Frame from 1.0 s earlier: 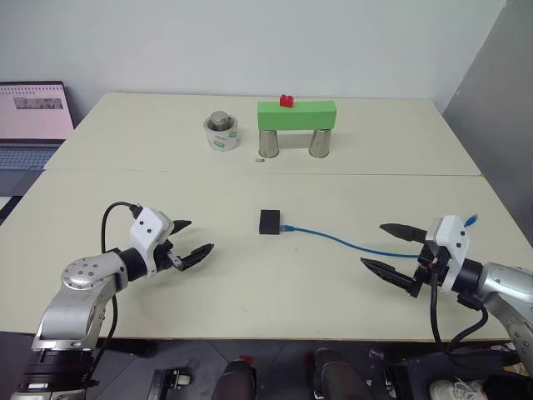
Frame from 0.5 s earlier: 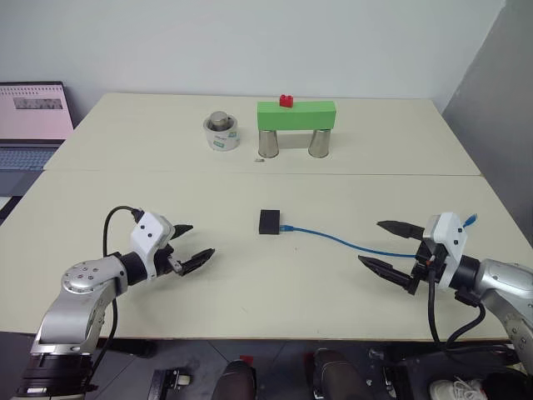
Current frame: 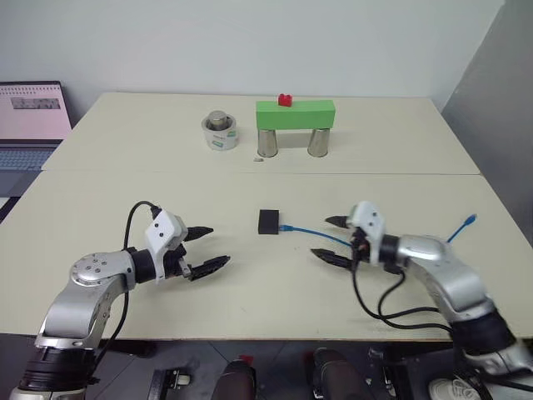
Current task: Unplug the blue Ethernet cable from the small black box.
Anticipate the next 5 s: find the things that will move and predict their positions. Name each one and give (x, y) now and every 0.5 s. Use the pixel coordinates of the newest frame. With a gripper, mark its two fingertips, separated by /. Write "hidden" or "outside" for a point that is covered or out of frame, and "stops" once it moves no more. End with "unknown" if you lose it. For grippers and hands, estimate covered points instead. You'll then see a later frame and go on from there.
small black box: (269, 222) (269, 222) (271, 218) (259, 221) (250, 224) (254, 228) (265, 234) (271, 237) stops
blue Ethernet cable: (382, 252) (382, 252) (382, 255) (374, 253) (367, 252) (370, 253) (379, 259) (384, 265) (384, 267) (385, 269) (392, 270)
left gripper: (231, 257)/(214, 229) (231, 256)/(214, 227) (232, 254)/(214, 229) (250, 243)/(238, 223) (258, 231)/(254, 220) (261, 230)/(258, 223) (270, 237)/(269, 229) (276, 239)/(276, 232) stops
right gripper: (311, 249)/(325, 220) (283, 242)/(291, 219) (287, 231)/(290, 225) (281, 229)/(281, 223) (275, 229)/(274, 222) (279, 239)/(277, 226) (284, 252)/(285, 230) (283, 248)/(286, 229) (284, 250)/(287, 235) (286, 251)/(289, 242) (295, 246)/(299, 238)

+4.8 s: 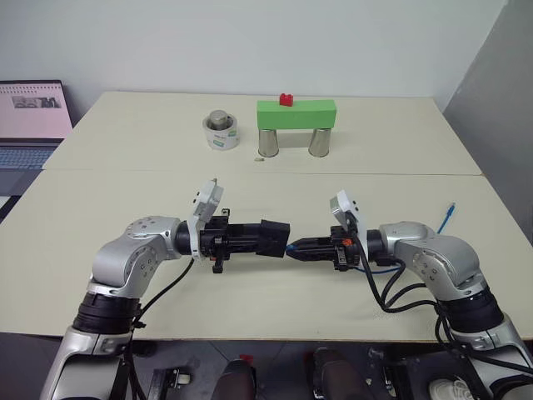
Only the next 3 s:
small black box: (273, 238) (264, 229) (255, 219) (233, 195) (225, 194) (217, 193) (212, 193)
blue Ethernet cable: (385, 271) (402, 269) (419, 267) (430, 266) stops
left gripper: (278, 241)/(278, 233) (270, 232)/(269, 224) (263, 223)/(260, 215) (239, 200)/(233, 192) (225, 211)/(213, 200) (210, 222)/(193, 209) (197, 220)/(177, 204)
right gripper: (286, 252)/(289, 246) (307, 236)/(314, 226) (327, 220)/(339, 205) (328, 219)/(339, 196) (333, 221)/(346, 199) (338, 223)/(353, 202) (355, 224)/(371, 206)

